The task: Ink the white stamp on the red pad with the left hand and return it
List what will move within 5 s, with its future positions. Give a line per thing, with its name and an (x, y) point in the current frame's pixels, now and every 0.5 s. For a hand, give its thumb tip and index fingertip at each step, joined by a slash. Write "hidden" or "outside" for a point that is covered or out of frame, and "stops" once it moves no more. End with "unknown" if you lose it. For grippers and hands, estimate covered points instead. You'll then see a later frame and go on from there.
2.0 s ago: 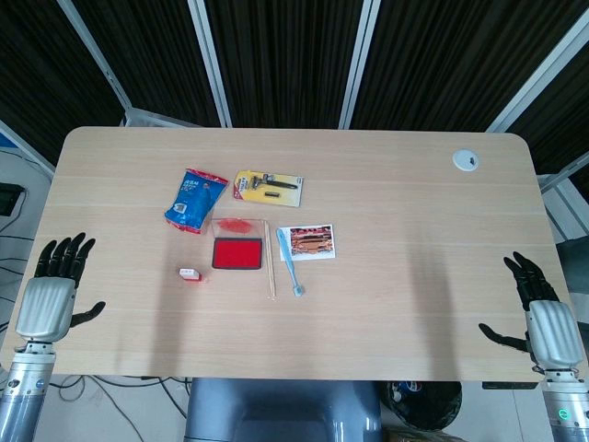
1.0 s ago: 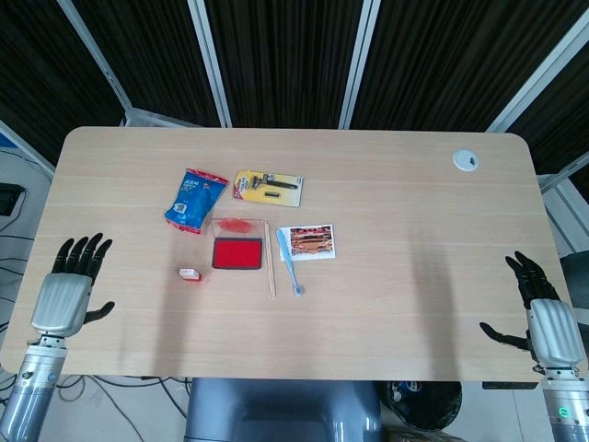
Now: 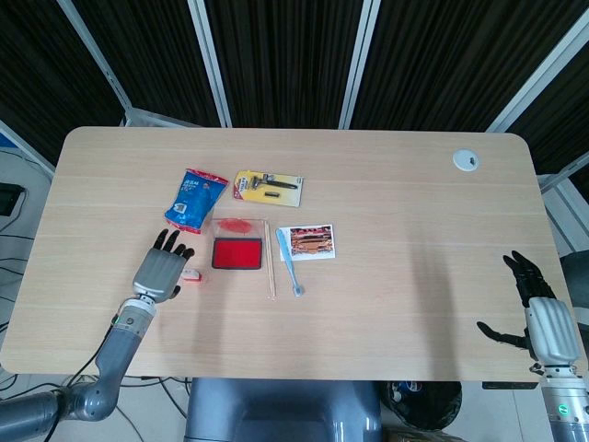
small white stamp with red base: (190, 274) (190, 274) (190, 274) (190, 275) (200, 267) hidden hidden hidden hidden hidden hidden
left robot hand: (179, 287)/(193, 252) (189, 283)/(201, 259) (189, 281)/(199, 263) (188, 279)/(196, 264) (197, 270)/(206, 257) (216, 258)/(225, 245) (227, 254)/(235, 241) (231, 256)/(238, 244) stops

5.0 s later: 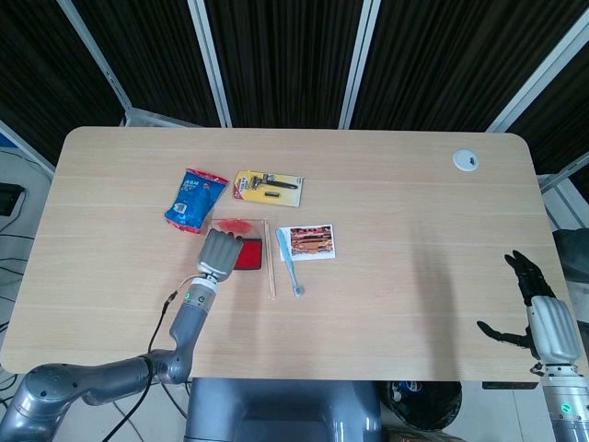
left robot hand: (231, 258)/(238, 246) (230, 259)/(237, 247) (229, 259)/(237, 247) (214, 254)/(223, 241) (195, 268)/(203, 255) (187, 276)/(196, 263) (188, 278)/(197, 265) (188, 278)/(196, 265) (188, 279)/(197, 261) (184, 280)/(197, 247) (155, 285)/(164, 234)

